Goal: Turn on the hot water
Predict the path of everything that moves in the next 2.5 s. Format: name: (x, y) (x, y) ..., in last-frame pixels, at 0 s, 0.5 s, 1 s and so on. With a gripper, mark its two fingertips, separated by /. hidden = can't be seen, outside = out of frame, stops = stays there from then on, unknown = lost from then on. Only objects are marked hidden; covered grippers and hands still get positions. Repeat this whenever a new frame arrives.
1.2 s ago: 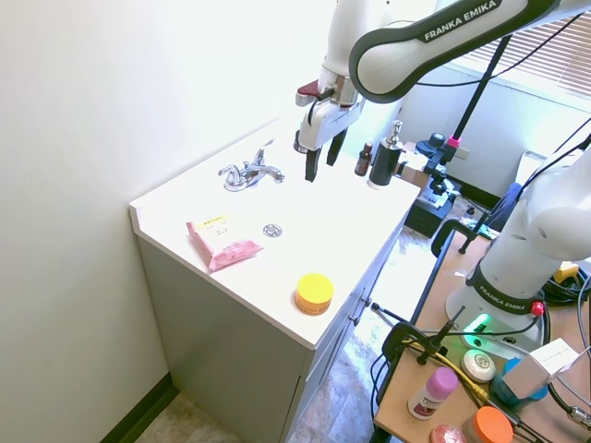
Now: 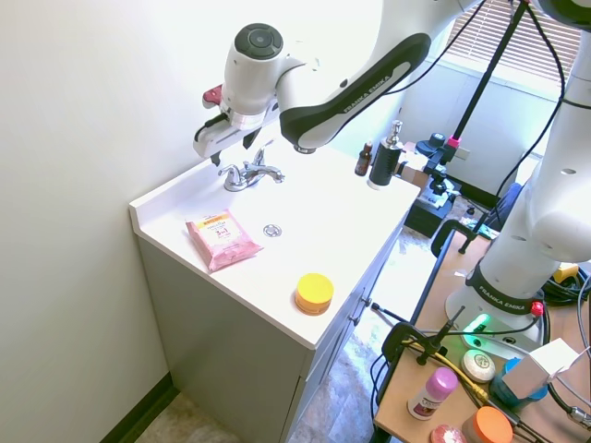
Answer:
robot gripper: (217, 166)/(247, 149) (225, 173)/(253, 155) (233, 181)/(259, 162) (241, 180)/(267, 159) (248, 178)/(274, 155) (258, 180)/(283, 159)

